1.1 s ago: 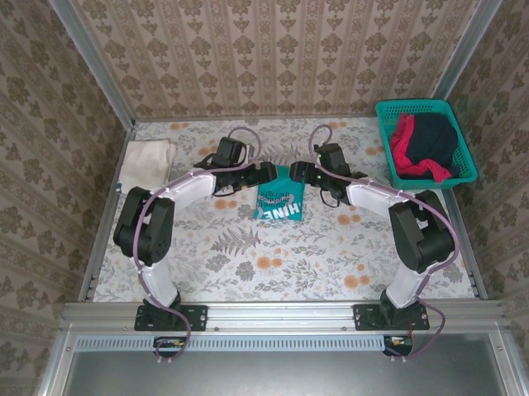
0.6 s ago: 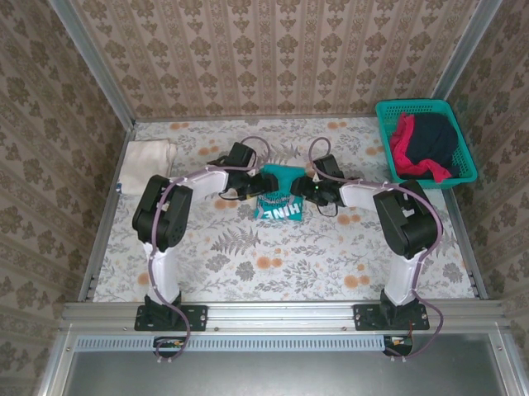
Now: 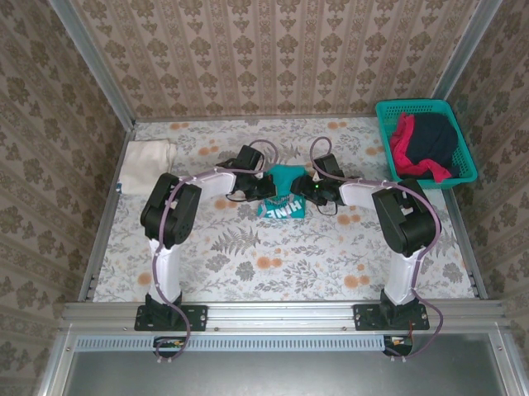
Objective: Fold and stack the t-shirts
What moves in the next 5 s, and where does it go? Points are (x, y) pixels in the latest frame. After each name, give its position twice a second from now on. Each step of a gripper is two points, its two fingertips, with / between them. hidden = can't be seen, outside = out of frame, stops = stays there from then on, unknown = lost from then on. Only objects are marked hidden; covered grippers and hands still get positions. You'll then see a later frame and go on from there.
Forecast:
teal t-shirt with white lettering: (283, 191) (269, 190) (217, 182) (178, 167) (147, 156) (144, 161) (141, 165) stops
robot's left gripper: (273, 195)/(274, 195) (260, 190)/(261, 190) (209, 179)/(210, 179) (155, 157)/(156, 157) (140, 152)/(141, 152) (138, 161)/(139, 161) (119, 160)/(146, 161) (120, 151)/(147, 149) (124, 160)/(150, 153) (155, 164)/(185, 164) (165, 199)/(194, 201)
robot's right gripper: (293, 190)/(304, 196) (287, 185)/(308, 190) (253, 202)/(270, 186) (245, 201)/(261, 182) (245, 201)/(261, 182) (246, 201)/(261, 182) (245, 201)/(261, 182) (246, 201)/(262, 183) (251, 193)/(270, 175) (314, 174)/(342, 166) (365, 187)/(395, 189)

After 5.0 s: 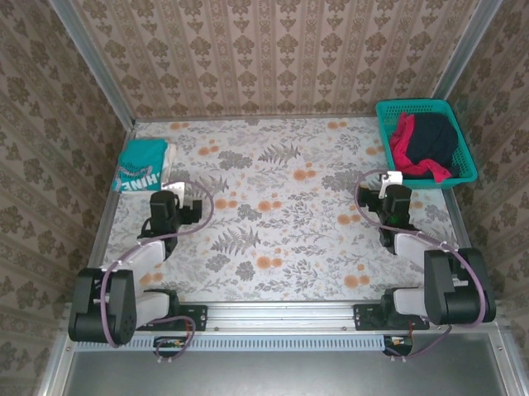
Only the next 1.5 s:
robot's left gripper: (165, 199)/(194, 201) (163, 192)/(191, 193) (161, 189)/(189, 189) (161, 189)/(189, 189)
robot's right gripper: (365, 187)/(395, 189) (362, 181)/(390, 184) (353, 182)/(380, 182) (353, 182)/(380, 182)

